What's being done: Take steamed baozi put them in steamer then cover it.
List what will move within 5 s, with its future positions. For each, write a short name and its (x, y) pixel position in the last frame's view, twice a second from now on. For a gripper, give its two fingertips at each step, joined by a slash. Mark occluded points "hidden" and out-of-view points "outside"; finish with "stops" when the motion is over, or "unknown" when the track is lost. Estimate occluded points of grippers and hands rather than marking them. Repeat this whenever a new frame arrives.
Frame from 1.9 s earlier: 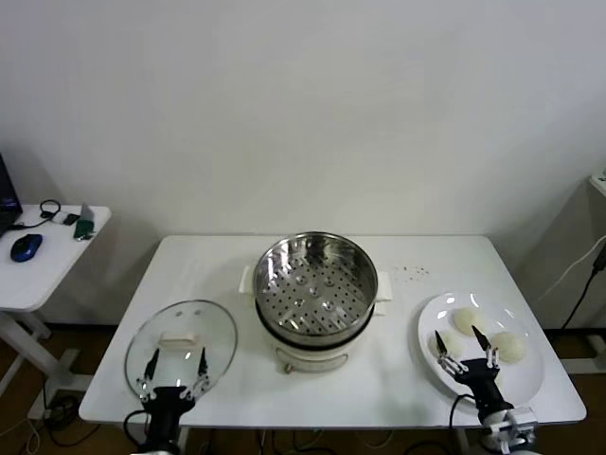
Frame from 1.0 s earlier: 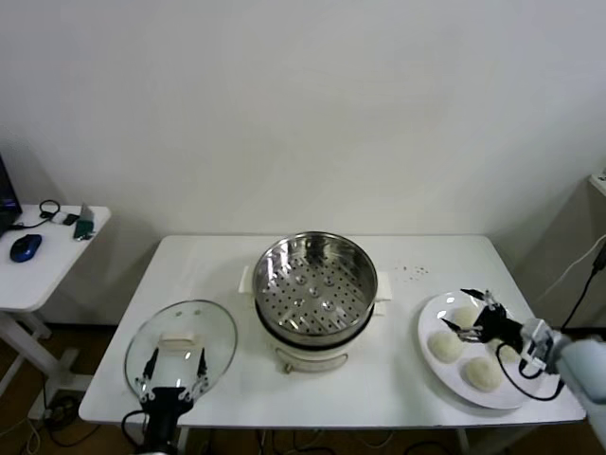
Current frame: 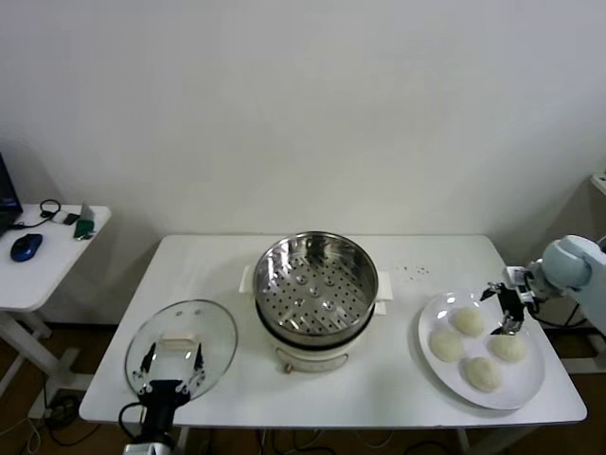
white baozi: (469, 321) (469, 321) (467, 321) (465, 316) (452, 291) (399, 246) (345, 226) (314, 256) (310, 269) stops
robot's right gripper: (482, 304)/(493, 337) (472, 307)/(485, 338) (464, 308)/(477, 339) (463, 307)/(475, 334) (443, 268)/(458, 294) (383, 217)/(408, 238) (321, 230)/(354, 235) (297, 265)/(327, 263) (299, 273)/(329, 270) (299, 267)/(333, 266) (319, 236)/(353, 246)

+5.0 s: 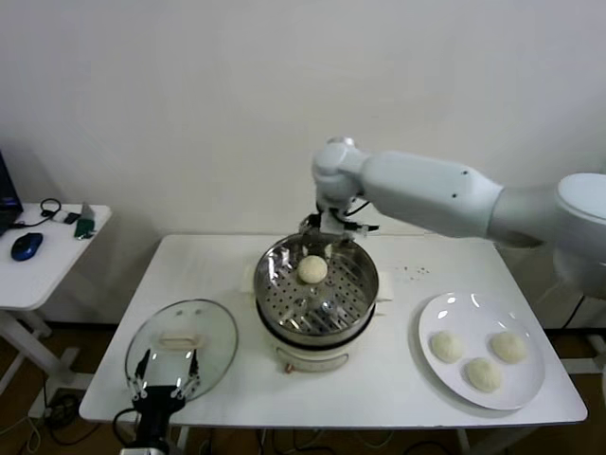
white baozi: (446, 346) (446, 346) (446, 346) (446, 346) (445, 346) (444, 345) (437, 309) (385, 260) (343, 241) (315, 268) (287, 296)
robot's left gripper: (149, 352)/(194, 352) (154, 346)/(198, 346) (153, 348)/(197, 348) (152, 352)/(196, 352) (151, 355)/(195, 355) (151, 355)/(195, 355) (152, 356)/(196, 356) (163, 354)/(208, 356) stops
robot's right gripper: (319, 236)/(353, 246) (399, 240)/(420, 271) (444, 293)/(457, 328) (450, 327)/(461, 362) (443, 330)/(452, 364) (444, 333)/(450, 360) (431, 290)/(436, 316) (388, 226)/(391, 253) (318, 238)/(321, 266) (293, 273)/(297, 300) (288, 285)/(294, 313)

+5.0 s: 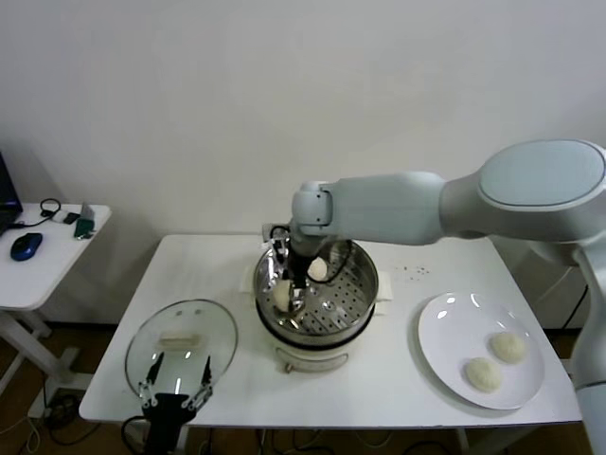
white baozi: (483, 373) (483, 373) (483, 373) (483, 373) (483, 373) (483, 373) (483, 373) (479, 365) (458, 301) (399, 253) (349, 282)
robot's left gripper: (163, 356)/(208, 359) (163, 357)/(208, 360) (165, 357)/(209, 360) (165, 359)/(210, 362) (163, 361)/(208, 364) (163, 366)/(208, 368) stops
robot's right gripper: (288, 285)/(294, 313) (295, 278)/(303, 310) (347, 250)/(358, 283) (430, 280)/(446, 315) (473, 327)/(489, 363) (481, 351)/(496, 388) (479, 359)/(494, 394) (477, 355)/(490, 385) (445, 285)/(467, 310) (379, 249)/(411, 261) (323, 281)/(356, 282)

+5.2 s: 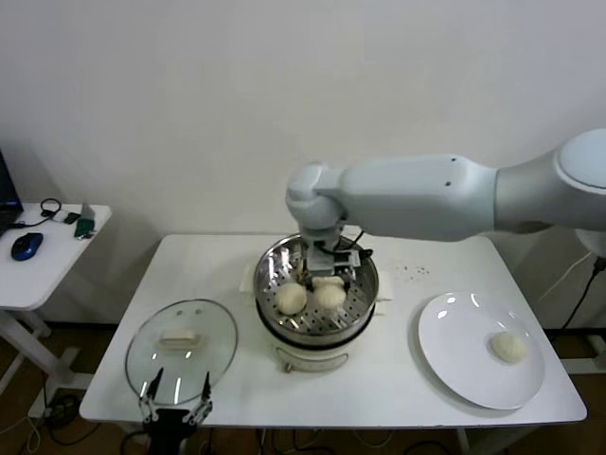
white baozi: (329, 293) (329, 312) (333, 316) stops
white baozi: (508, 347) (508, 347) (508, 347) (508, 347) (508, 347) (508, 347) (508, 347) (508, 347) (508, 346) (505, 338) (464, 299)
robot's right gripper: (315, 298)/(348, 296) (318, 316)/(351, 313) (312, 314)/(351, 311) (336, 277)/(375, 286) (406, 257)/(431, 287) (471, 297)/(487, 331) (504, 326)/(519, 362) (511, 331)/(525, 366) (506, 333)/(520, 367) (506, 332)/(517, 362) (469, 279)/(475, 307)

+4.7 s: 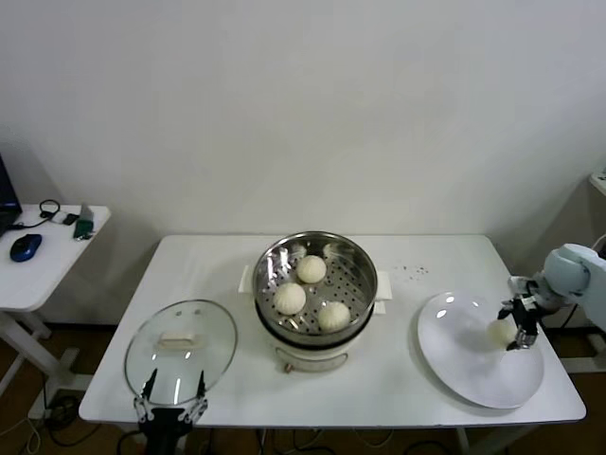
white baozi: (504, 333) (437, 276) (376, 235) (343, 255) (344, 273) (345, 282) stops
robot's left gripper: (156, 372)/(201, 373) (163, 368)/(208, 370) (168, 368)/(212, 371) (165, 366)/(209, 369) (167, 363)/(211, 366) (166, 364)/(210, 367) (165, 362)/(209, 365) (163, 356)/(207, 360) (165, 338)/(210, 347) (151, 326)/(194, 340) (149, 319)/(174, 342)
robot's right gripper: (499, 321)/(508, 350) (442, 252)/(447, 279) (375, 222)/(379, 250) (342, 248)/(349, 275) (343, 265)/(351, 292) (345, 267)/(353, 297) (343, 249)/(350, 279) (348, 206)/(345, 239) (383, 185)/(364, 213) (435, 199)/(404, 215) (484, 250)/(449, 255)

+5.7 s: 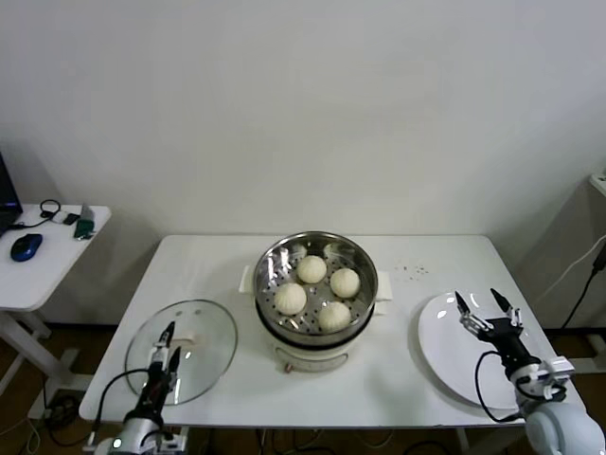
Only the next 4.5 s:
glass lid with white handle: (181, 352) (181, 352) (181, 352) (181, 351) (179, 350) (171, 340) (146, 313) (149, 282) (216, 271) (287, 273)
robot's left gripper: (171, 324)/(178, 348) (173, 323)/(177, 346) (170, 315)/(176, 338) (174, 309)/(181, 330) (178, 317)/(180, 325) (175, 313)/(175, 315) (138, 291)/(139, 293) (131, 251)/(133, 253) (194, 232)/(196, 234) (271, 234)/(272, 237)
robot's right gripper: (495, 290)/(458, 293) (496, 297)/(459, 300) (495, 302)/(457, 305) (494, 305)/(456, 308) (491, 303)/(453, 307) (495, 302)/(457, 306) (495, 297)/(458, 303) (479, 293)/(443, 300) (463, 290)/(428, 297) (459, 291)/(425, 298)

